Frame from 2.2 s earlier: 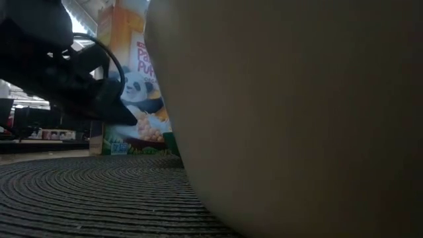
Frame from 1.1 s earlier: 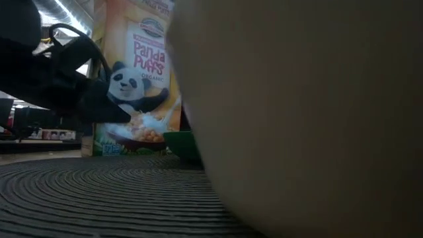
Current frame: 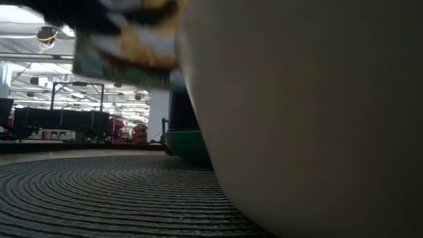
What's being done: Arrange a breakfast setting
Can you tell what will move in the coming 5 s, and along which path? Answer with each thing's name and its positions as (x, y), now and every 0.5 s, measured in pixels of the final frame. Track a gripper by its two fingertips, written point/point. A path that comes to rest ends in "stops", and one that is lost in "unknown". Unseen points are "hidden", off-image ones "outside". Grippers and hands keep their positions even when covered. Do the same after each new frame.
Panda Puffs cereal box: (134, 3) (149, 0) (129, 0) (102, 0) (139, 0) (165, 2) (188, 20) (200, 15) (206, 12) (209, 9) (212, 6)
robot's left gripper: (128, 35)/(122, 29) outside outside outside outside outside outside/(134, 11) outside outside outside outside
robot's right gripper: (266, 39)/(266, 39) (265, 42)/(265, 42) (266, 48)/(266, 48) (266, 48)/(266, 48) (266, 48)/(266, 48) (266, 53)/(266, 53) (266, 56)/(266, 56) stops

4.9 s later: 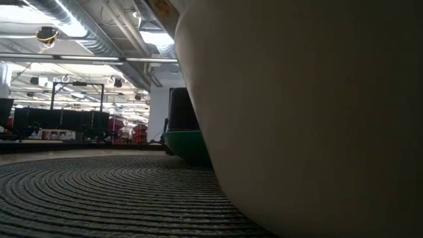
Panda Puffs cereal box: (211, 7) (216, 3) (218, 2) (220, 1) (223, 0) (223, 0) (221, 1) (218, 2) (209, 7) (191, 17) (172, 26)
robot's left gripper: outside outside outside outside outside outside outside outside outside outside (139, 21)/(115, 40)

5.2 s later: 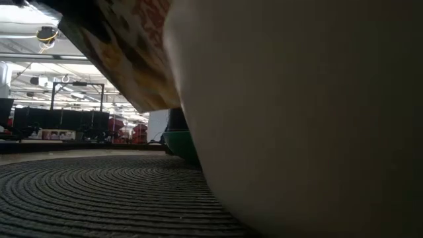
Panda Puffs cereal box: (165, 30) (147, 11) (136, 0) (138, 0) (135, 2) (116, 14) (111, 23) (111, 46) (111, 71) (111, 97) (115, 97)
robot's left gripper: (131, 22)/(110, 39) outside/(98, 2) outside outside outside (105, 36)/(110, 31) (107, 50)/(114, 48) (118, 82)/(125, 81) (103, 110)/(112, 110) (101, 123)/(110, 123) (102, 127)/(116, 127)
robot's right gripper: (267, 59)/(267, 59) (267, 60)/(267, 60) (267, 59)/(267, 59) (266, 55)/(266, 55) (266, 55)/(266, 55) (266, 56)/(266, 56) (265, 57)/(265, 57) (264, 51)/(264, 51) (265, 60)/(265, 60) stops

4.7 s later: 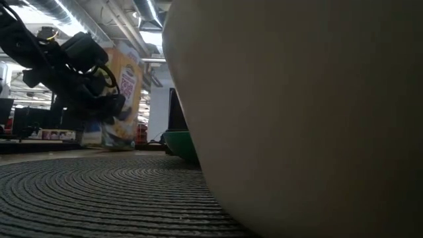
robot's left gripper: (102, 125)/(113, 125) (102, 128)/(117, 128) (101, 129)/(123, 129) (104, 128)/(126, 126) (97, 128)/(118, 125) (96, 138)/(110, 124) (157, 18)/outside (161, 0)/outside outside outside outside
robot's right gripper: (265, 59)/(265, 59) (265, 60)/(265, 60) (266, 62)/(266, 62) (266, 62)/(266, 62) (266, 64)/(266, 64) (266, 64)/(266, 64) (266, 64)/(266, 64) (265, 51)/(265, 51) outside outside (200, 47)/(192, 30)

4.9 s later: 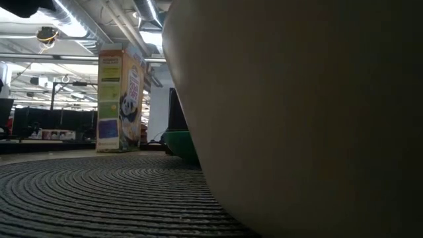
robot's right gripper: (196, 29)/(192, 18) (200, 73)/(185, 62) (184, 69)/(173, 61) (189, 78)/(177, 73) (192, 84)/(180, 79) (189, 91)/(176, 86) (192, 93)/(179, 89) (189, 91)/(185, 89) (190, 85)/(190, 85) (189, 64)/(188, 64) (213, 30)/(212, 30)

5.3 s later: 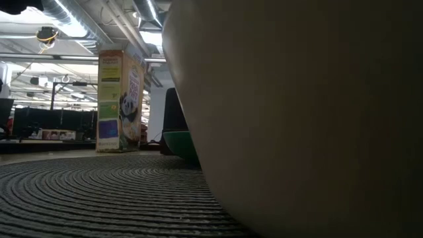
robot's right gripper: (244, 5)/(244, 5) (275, 11)/(275, 11) (301, 65)/(301, 65) (306, 112)/(306, 112) (315, 139)/(311, 137) (321, 125)/(309, 119) (334, 106)/(314, 97) (342, 110)/(313, 101) (340, 113)/(310, 115) (353, 134)/(317, 136) (353, 138)/(319, 137)

